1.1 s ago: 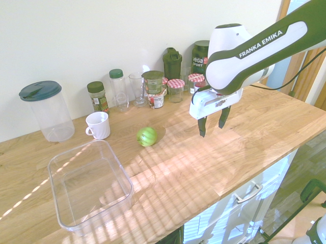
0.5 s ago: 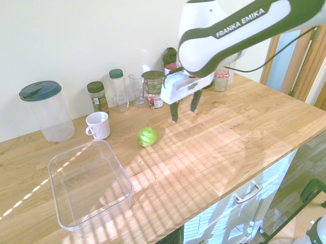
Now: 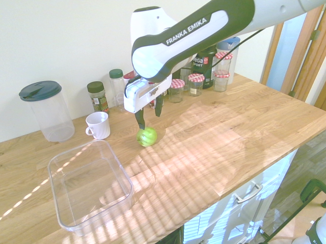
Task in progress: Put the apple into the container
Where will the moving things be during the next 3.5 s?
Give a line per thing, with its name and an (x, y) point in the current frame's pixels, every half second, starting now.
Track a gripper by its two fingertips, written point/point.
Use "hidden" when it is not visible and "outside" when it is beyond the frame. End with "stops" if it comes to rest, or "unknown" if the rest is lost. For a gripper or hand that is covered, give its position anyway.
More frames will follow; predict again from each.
green apple: (147, 137) (147, 137) (147, 137) (146, 137) (116, 115) (87, 152) (93, 169) (97, 170)
robot gripper: (143, 129)/(157, 116) (143, 144)/(155, 128) (142, 149)/(155, 133) (144, 148)/(154, 134) (110, 128)/(126, 114) (80, 168)/(98, 152) (88, 184)/(104, 167) (86, 178)/(104, 160)

